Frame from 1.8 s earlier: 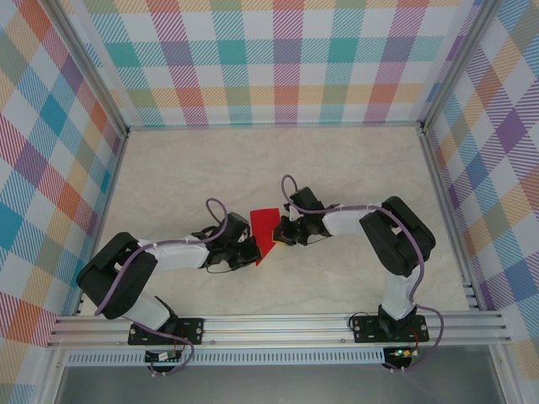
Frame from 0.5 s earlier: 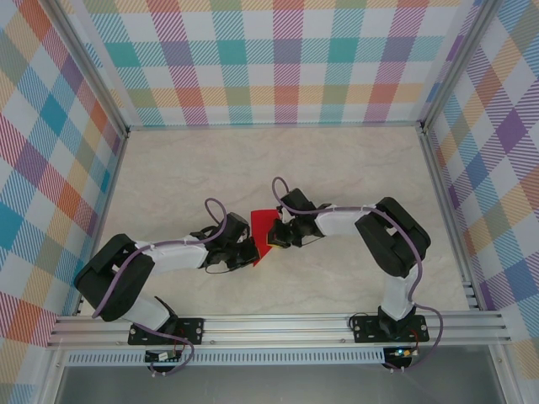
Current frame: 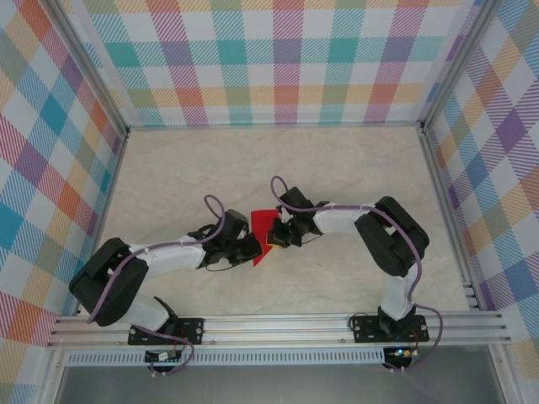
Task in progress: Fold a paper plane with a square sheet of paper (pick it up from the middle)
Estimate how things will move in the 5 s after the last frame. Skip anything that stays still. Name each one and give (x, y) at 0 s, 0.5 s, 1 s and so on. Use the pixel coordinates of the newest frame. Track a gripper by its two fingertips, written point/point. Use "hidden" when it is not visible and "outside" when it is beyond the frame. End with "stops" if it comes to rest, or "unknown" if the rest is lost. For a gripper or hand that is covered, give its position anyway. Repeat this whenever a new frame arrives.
robot's left gripper: (260, 252)/(261, 252) (262, 254)/(262, 254) (262, 258)/(262, 258) (260, 262)/(260, 262) (257, 267)/(257, 267) (253, 261)/(253, 261) (257, 259)/(257, 259) (256, 261)/(256, 261) (256, 261)/(256, 261) (256, 261)/(256, 261) (251, 261)/(253, 261)
robot's right gripper: (269, 243)/(269, 243) (269, 243)/(269, 243) (269, 244)/(269, 244) (269, 244)/(269, 244) (269, 244)/(269, 244) (269, 244)/(269, 244) (269, 244)/(269, 244) (265, 243)/(265, 243) (264, 250)/(264, 250) (279, 234)/(279, 234) (287, 221)/(293, 223)

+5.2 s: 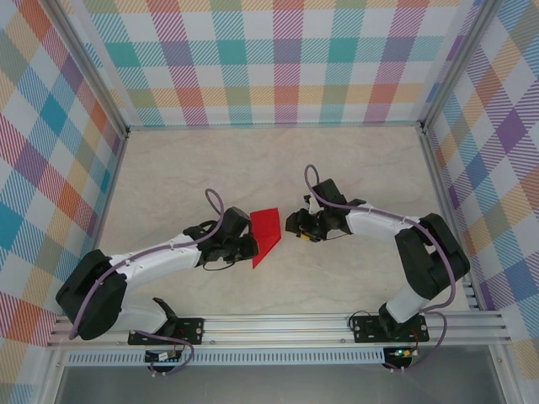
red folded paper: (264, 233) (264, 233) (264, 232) (267, 228) (282, 218) (280, 230) (279, 232) (279, 234) (280, 237) (283, 240) (285, 242)
robot's left gripper: (253, 251)/(255, 250) (251, 247)/(252, 247) (250, 247)/(251, 247) (242, 244)/(246, 243) (221, 239)/(238, 235) (233, 239)/(259, 240) (251, 240)/(268, 246) (259, 243)/(268, 249) (263, 244)/(268, 247) (266, 246)/(268, 247) (268, 253)/(270, 254)
robot's right gripper: (286, 230)/(296, 235) (277, 239)/(286, 244) (268, 237)/(273, 240) (272, 235)/(272, 236) (285, 219)/(285, 220) (278, 232)/(279, 232) (276, 233)/(276, 233) (273, 231)/(274, 232) (274, 233)/(274, 233) (272, 232)/(276, 236) (278, 221)/(292, 231)

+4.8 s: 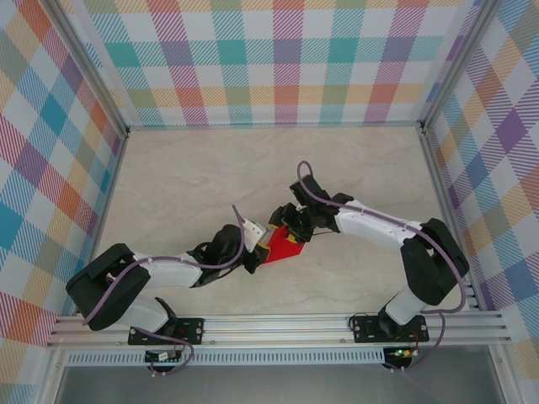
robot's left gripper: (268, 248)/(269, 250) (271, 250)/(272, 251) (276, 252)/(277, 252) (281, 252)/(281, 252) (284, 253)/(284, 253) (285, 252)/(285, 252) (283, 253)/(286, 253) (284, 253)/(286, 253) (277, 247)/(283, 247) (280, 246)/(284, 246) (281, 248)/(285, 248)
robot's right gripper: (272, 225)/(285, 235) (284, 229)/(298, 236) (281, 236)/(293, 240) (284, 238)/(297, 243) (289, 239)/(301, 244) stops

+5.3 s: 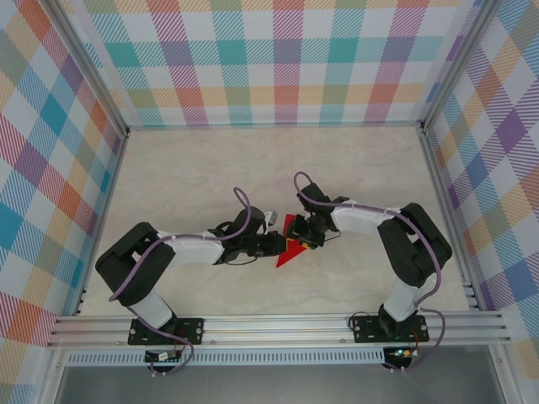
robot's right gripper: (290, 238)/(301, 243) (290, 238)/(301, 244) (292, 240)/(301, 244) (291, 240)/(301, 245) (290, 240)/(301, 245) (291, 243)/(301, 247) (290, 243)/(301, 247) (291, 243)/(301, 247) (290, 240)/(300, 244) (288, 232)/(293, 234) (286, 238)/(288, 239)

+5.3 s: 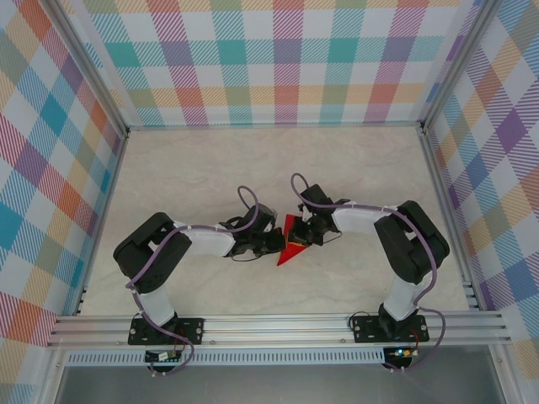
robot's right gripper: (290, 242)/(292, 243) (291, 238)/(293, 239) (292, 237)/(294, 238) (292, 238)/(293, 238) (292, 239)/(292, 239) (291, 239)/(291, 239) (294, 234)/(295, 235) (293, 231)/(294, 231) (300, 228)/(301, 228) (307, 215)/(308, 215) (294, 231)/(295, 231)

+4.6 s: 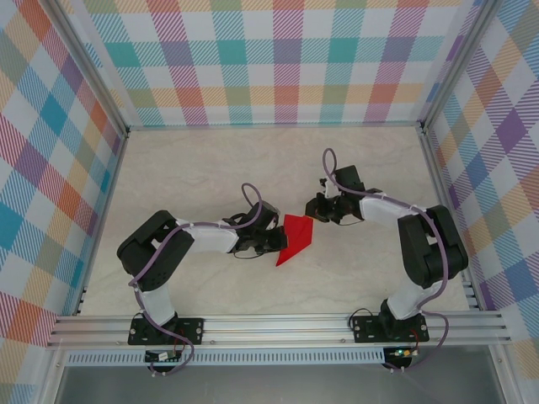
robot's right gripper: (304, 214)/(305, 214) (295, 231)/(296, 231) (303, 222)/(303, 222) (312, 215)/(313, 215) (289, 233)/(290, 233) (291, 239)/(291, 239) (294, 232)/(294, 232) (300, 220)/(300, 220) (306, 214)/(306, 215) (290, 237)/(290, 237) (290, 238)/(291, 238)

